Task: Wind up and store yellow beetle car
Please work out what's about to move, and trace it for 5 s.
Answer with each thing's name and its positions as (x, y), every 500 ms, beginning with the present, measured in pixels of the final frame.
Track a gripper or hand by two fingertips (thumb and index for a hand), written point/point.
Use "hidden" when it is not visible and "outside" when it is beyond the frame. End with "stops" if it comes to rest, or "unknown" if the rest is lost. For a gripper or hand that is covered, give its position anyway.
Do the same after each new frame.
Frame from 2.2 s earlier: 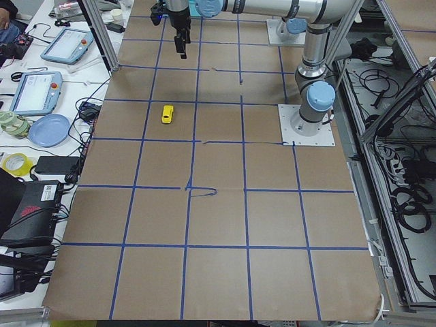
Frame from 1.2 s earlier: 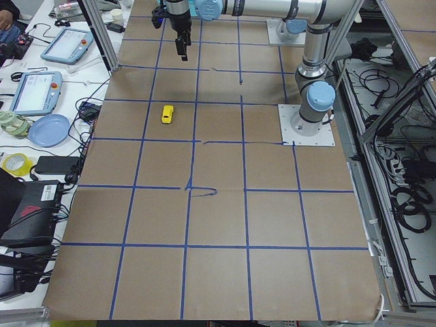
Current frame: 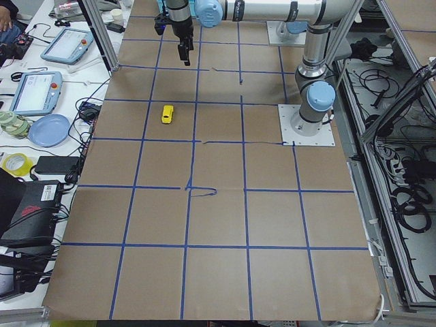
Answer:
person's hand: (11, 25)/(7, 30) (8, 23)/(5, 27) (11, 24)/(10, 29) (15, 27)/(17, 31) (17, 28)/(20, 32) (17, 28)/(20, 32) (17, 27)/(20, 31) (16, 28)/(18, 32) (15, 29)/(13, 33) (15, 30)/(10, 34) (18, 31)/(15, 36)
robot's left gripper: (188, 66)/(191, 51) (188, 66)/(191, 52) (187, 67)/(189, 52) (186, 66)/(189, 52) (181, 69)/(178, 55) (172, 80)/(159, 68) (174, 92)/(157, 86) (175, 104)/(158, 100) (177, 112)/(161, 109) (176, 113)/(162, 111) (171, 110)/(163, 109)

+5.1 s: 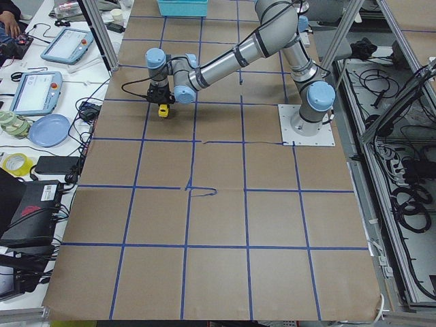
yellow toy beetle car: (164, 109) (165, 105) (166, 101) (166, 99) (165, 108) (163, 116) (162, 129) (161, 141) (161, 152) (163, 163) (167, 159)
robot's left gripper: (169, 107)/(161, 106) (168, 90)/(160, 89) (171, 89)/(163, 88) (171, 96)/(163, 95) (169, 105)/(162, 104) (168, 115)/(160, 113) (166, 126)/(158, 125) (166, 139)/(158, 138) (167, 150)/(158, 148) (169, 162)/(160, 160) (169, 167)/(158, 165)

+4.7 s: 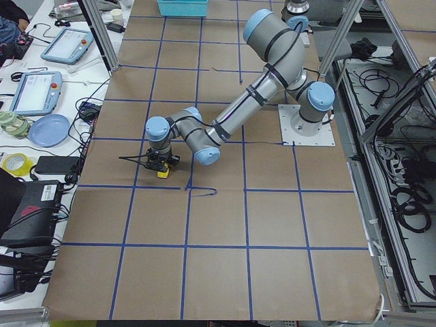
yellow toy beetle car: (164, 168) (169, 154) (178, 120) (186, 83) (190, 70) (193, 58) (193, 55) (193, 55) (193, 55) hidden hidden
robot's left gripper: (170, 166)/(161, 164) (170, 168)/(152, 163) (168, 166)/(148, 161) (167, 165)/(147, 159) (166, 162)/(146, 156) (161, 134)/(145, 122) (165, 90)/(160, 75) (171, 68)/(172, 54) (189, 67)/(191, 54) (194, 67)/(195, 54) (194, 68)/(195, 55)
robot's right gripper: outside outside outside outside outside outside (197, 10)/(184, 6) (194, 39)/(180, 37) (197, 50)/(183, 50) (200, 54)/(187, 54) (194, 51)/(187, 51)

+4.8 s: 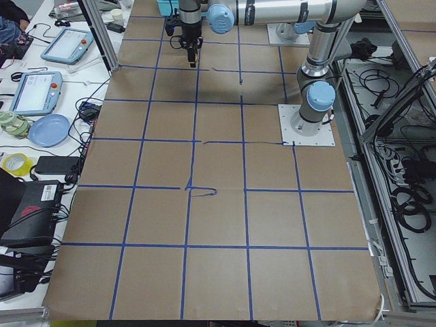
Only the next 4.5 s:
robot's right gripper: (197, 54)/(189, 55) (184, 31)/(177, 30) outside outside outside (191, 1)/(184, 0) outside outside outside outside

